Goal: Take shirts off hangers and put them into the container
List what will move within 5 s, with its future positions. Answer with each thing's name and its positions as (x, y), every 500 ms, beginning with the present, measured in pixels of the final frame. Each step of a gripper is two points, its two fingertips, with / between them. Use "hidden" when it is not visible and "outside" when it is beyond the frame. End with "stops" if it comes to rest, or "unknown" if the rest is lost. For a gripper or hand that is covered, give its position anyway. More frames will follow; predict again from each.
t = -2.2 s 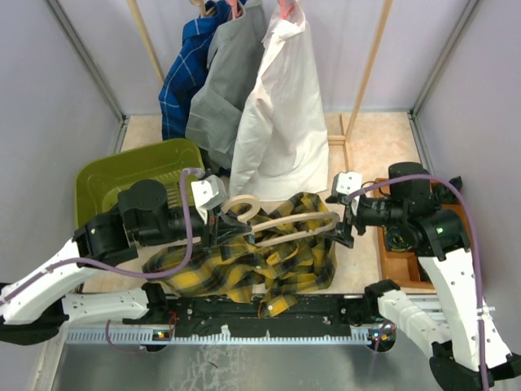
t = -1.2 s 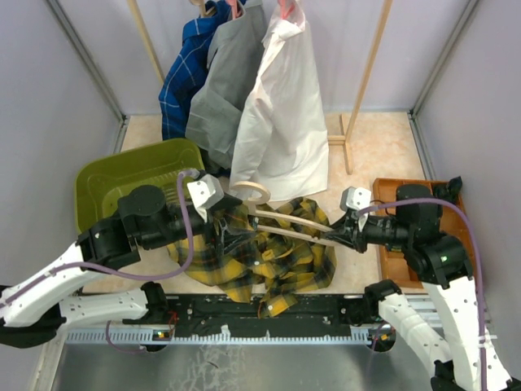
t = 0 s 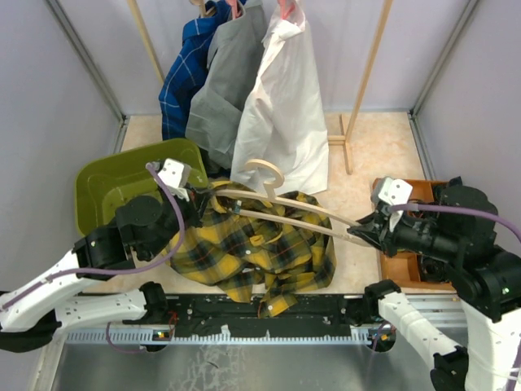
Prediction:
yellow plaid shirt: (254, 246) (254, 247) (257, 247) (261, 251) (261, 251) (261, 251) (261, 251) (261, 251) (261, 252) (265, 254) (256, 242)
beige hanger: (278, 206) (303, 193) (360, 131) (368, 101) (365, 62) (361, 34) (357, 32) (353, 43) stops
robot's left gripper: (211, 190)/(211, 190) (208, 193)/(208, 193) (234, 198)/(234, 198) (268, 215)/(268, 215) (282, 228)/(282, 228) (280, 226)/(280, 226) (279, 226)/(279, 226) (275, 222)/(282, 231) (273, 223)/(292, 244) (268, 254)/(288, 270) (280, 262)/(280, 262)
robot's right gripper: (348, 225)/(349, 223) (375, 228)/(377, 226) (415, 196)/(417, 195) (379, 149)/(381, 149) (375, 98)/(377, 98) (368, 82)/(369, 82) (365, 78)/(367, 78) (371, 90)/(406, 90) (348, 168)/(380, 168) (333, 199)/(359, 205) (332, 198)/(358, 205)

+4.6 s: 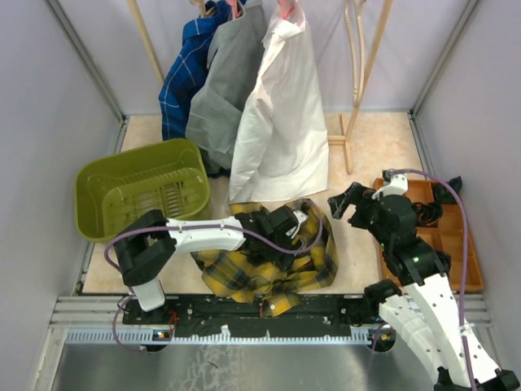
yellow plaid shirt: (267, 254) (251, 237) (236, 221) (217, 204) (182, 187) (165, 176) (158, 170) (166, 185) (174, 200) (181, 213) (181, 213)
robot's left gripper: (273, 255)/(290, 269) (270, 253)/(270, 254) (233, 199)/(234, 199) (189, 179)/(190, 179) (140, 153)/(141, 152) (76, 109)/(77, 109) (104, 133)/(105, 133) (125, 186)/(125, 185) (141, 203)/(146, 200) (110, 171)/(138, 158) (183, 178)/(207, 177)

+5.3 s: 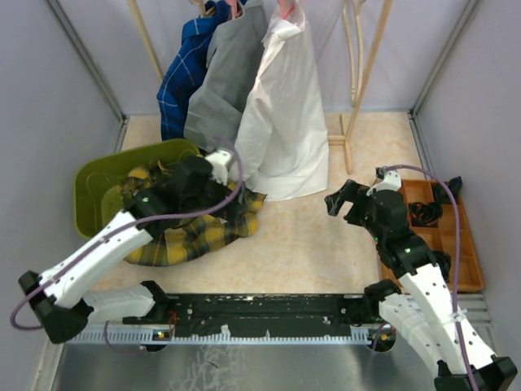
robot's left gripper: (221, 197)/(247, 208) (238, 205)/(256, 227) (233, 223)/(236, 227) (193, 161)/(193, 161) (128, 163)/(128, 163) (147, 199)/(166, 199) (126, 168)/(157, 162) (240, 205)/(257, 220) (216, 222)/(235, 242) (211, 209)/(226, 231) (213, 220)/(224, 239)
robot's right gripper: (327, 197)/(354, 204) (329, 198)/(355, 205) (330, 200)/(357, 207) (330, 200)/(356, 207) (328, 199)/(354, 207) (330, 200)/(356, 207) (306, 208)/(327, 206) (305, 207)/(326, 206) (314, 205)/(337, 206) (315, 206)/(339, 208) (314, 208)/(338, 210)

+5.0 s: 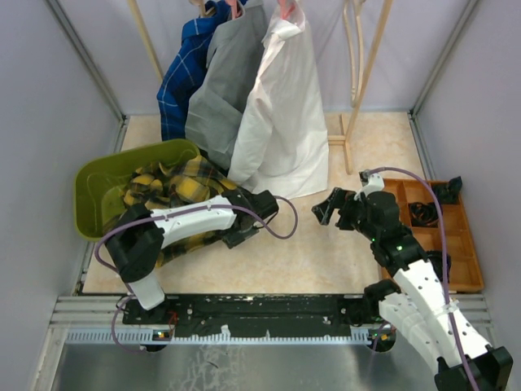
yellow plaid shirt: (177, 209) (177, 210) (179, 200) (172, 199) (170, 199) (169, 200) (169, 200) (168, 200) (166, 195) (161, 198) (158, 200)
robot's left gripper: (213, 221)/(224, 239) (223, 235)/(223, 235) (211, 175)/(211, 175) (121, 154)/(121, 154) (139, 170)/(168, 170) (211, 167)/(232, 184) (254, 195)/(265, 221) (242, 195)/(248, 214) (231, 174)/(231, 174) (157, 164)/(160, 164) (140, 173)/(172, 167)

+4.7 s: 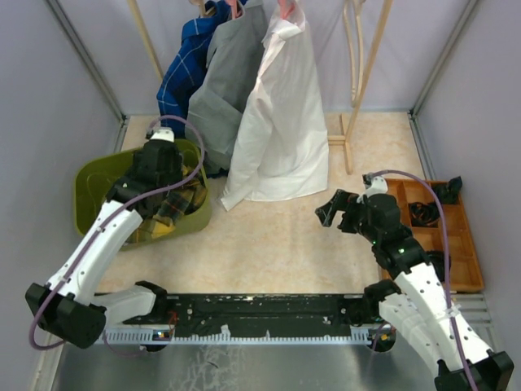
yellow plaid shirt: (160, 200) (158, 200) (158, 196) (160, 190) stops
robot's left gripper: (147, 177)/(172, 177) (137, 178)/(170, 170) (161, 213)/(177, 209) (164, 190)/(164, 190) (174, 205)/(181, 201) (162, 171)/(176, 164) (183, 199)/(197, 192) (144, 185)/(167, 171) (154, 221)/(175, 204) (155, 211)/(175, 193) (149, 194)/(170, 178)
robot's right gripper: (317, 210)/(342, 214) (318, 210)/(343, 213) (315, 210)/(340, 214) (320, 213)/(346, 214) (319, 213)/(346, 215) (318, 213)/(344, 215) (320, 212)/(346, 213) (319, 202)/(345, 203) (318, 203)/(344, 205) (318, 194)/(343, 193) (279, 160)/(310, 153)

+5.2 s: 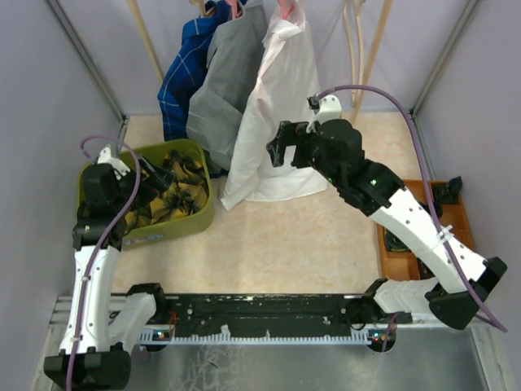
white shirt: (282, 116) (282, 116) (284, 117) (286, 119) (288, 121) (289, 121) stops
robot's right gripper: (268, 146)/(300, 141) (244, 84)/(280, 84) (269, 88)/(292, 87) (289, 78)/(317, 78) (271, 81)/(305, 78) (269, 95)/(291, 92) (299, 76)/(302, 76) (308, 73)/(311, 73) (310, 77)/(318, 77) (303, 86)/(315, 85) (305, 80)/(307, 80)

